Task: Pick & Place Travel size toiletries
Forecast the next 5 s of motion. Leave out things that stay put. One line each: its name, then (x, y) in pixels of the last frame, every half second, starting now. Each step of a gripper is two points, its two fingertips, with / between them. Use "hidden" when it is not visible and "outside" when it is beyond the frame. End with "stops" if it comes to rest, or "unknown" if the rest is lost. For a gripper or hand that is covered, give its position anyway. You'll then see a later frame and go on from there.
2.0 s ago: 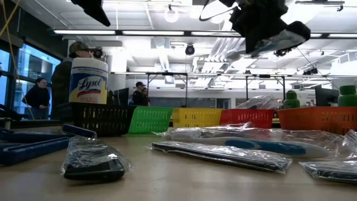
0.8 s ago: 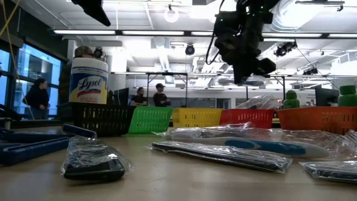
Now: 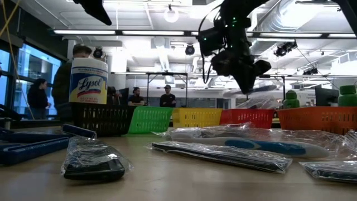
wrapped blue and white toothbrush: (250, 90) (256, 101) (258, 104) (258, 104) (258, 104) (258, 104) (258, 104) hidden hidden (258, 104) (258, 104)
wrapped blue and white toothbrush: (254, 145) (254, 145) (254, 145) (254, 145) (254, 145) (254, 145) (254, 145) (255, 137) (259, 97) (262, 58) (261, 58)
robot's left gripper: (111, 25)/(109, 20) (111, 25)/(109, 21) (111, 25)/(109, 20) (111, 25)/(109, 20) (111, 25)/(108, 20) (109, 27)/(106, 21) (107, 28)/(104, 22) (106, 28)/(103, 23) (105, 29)/(101, 24) (103, 24)/(99, 19) (106, 21)/(102, 15)
robot's right gripper: (249, 93)/(251, 94) (253, 95)/(258, 95) (250, 91)/(261, 91) (246, 60)/(255, 64) (260, 43)/(270, 54) (257, 79)/(267, 92) (250, 127)/(258, 130) (251, 155)/(258, 151) (268, 150)/(268, 150) (269, 47)/(270, 48) (253, 67)/(254, 67)

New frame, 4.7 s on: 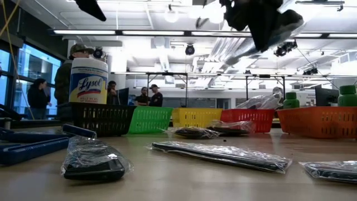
wrapped blue and white toothbrush: (264, 42) (259, 70) (254, 97) (253, 103) stops
robot's right gripper: (262, 51)/(263, 51) (250, 75)/(250, 75) (258, 93)/(260, 92) (251, 82)/(259, 83) (265, 44)/(272, 48) outside/(352, 8) outside outside outside outside outside

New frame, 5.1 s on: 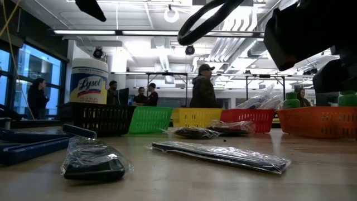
wrapped black comb: hidden hidden hidden (213, 78) (194, 78) (194, 86) (192, 99) (197, 100) hidden hidden hidden
robot's right gripper: outside (313, 122)/(313, 122) (257, 74)/(257, 74) (218, 58)/(218, 58) (197, 64)/(197, 64) (192, 74)/(192, 74) (194, 90)/(194, 90) (198, 90)/(198, 90) (191, 87)/(191, 87) (187, 92)/(187, 92) (182, 87)/(192, 91)

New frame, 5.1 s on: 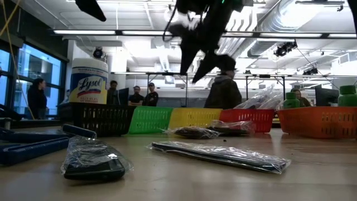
robot's left gripper: (105, 21)/(102, 15) (104, 23)/(101, 16) (47, 44)/(38, 31) (19, 87)/outside (1, 113)/outside (20, 125)/outside (18, 141)/outside (4, 146)/outside (4, 144)/outside (10, 133)/outside (6, 128)/outside
robot's right gripper: (181, 78)/(192, 83) (191, 58)/(202, 67) (247, 43)/(254, 50) (256, 12)/(262, 20) (258, 14)/(263, 21) (259, 15)/(264, 22) (263, 15)/(268, 21) (271, 10)/(274, 17) stops

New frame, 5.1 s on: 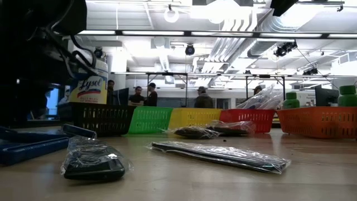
wrapped black comb: (38, 133) (38, 133) (38, 133) (38, 133) (38, 133) (38, 133) (38, 133) (37, 133) (32, 132) (21, 121) (28, 96)
black plastic basket: (97, 119) (97, 119) (97, 119) (97, 119) (97, 119) (99, 119) (102, 119) stops
robot's left gripper: (14, 128)/(5, 130) (16, 139)/outside (0, 142)/outside (9, 126)/(4, 126) (38, 129)/(19, 131) (43, 130)/(26, 132) (34, 142)/(20, 144) (15, 149)/(12, 149) (16, 140)/(16, 140) (12, 124)/(12, 124) (6, 99)/(6, 99)

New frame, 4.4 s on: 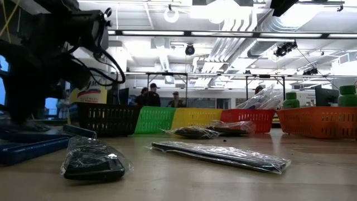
wrapped black comb: (20, 126) (27, 101) (34, 76) (68, 58) (134, 61) (176, 80) (192, 89) hidden hidden hidden hidden
robot's left gripper: (12, 128)/(12, 128) (5, 105)/(4, 105) (23, 79)/(23, 79) (68, 50)/(68, 50) (140, 53)/(140, 53) (181, 65)/(181, 65) (193, 81)/(193, 81) (191, 86)/(193, 83) (177, 92)/(181, 85) (149, 82)/(150, 73) (124, 70)/(107, 57)
robot's right gripper: (272, 11)/(275, 17) (273, 11)/(275, 17) (274, 12)/(276, 17) (274, 12)/(276, 17) (270, 7)/(273, 13) (263, 3)/(268, 9) (258, 9)/(265, 14) (257, 9)/(264, 14) (255, 13)/(262, 18) (255, 17)/(260, 21) (254, 17)/(256, 20)

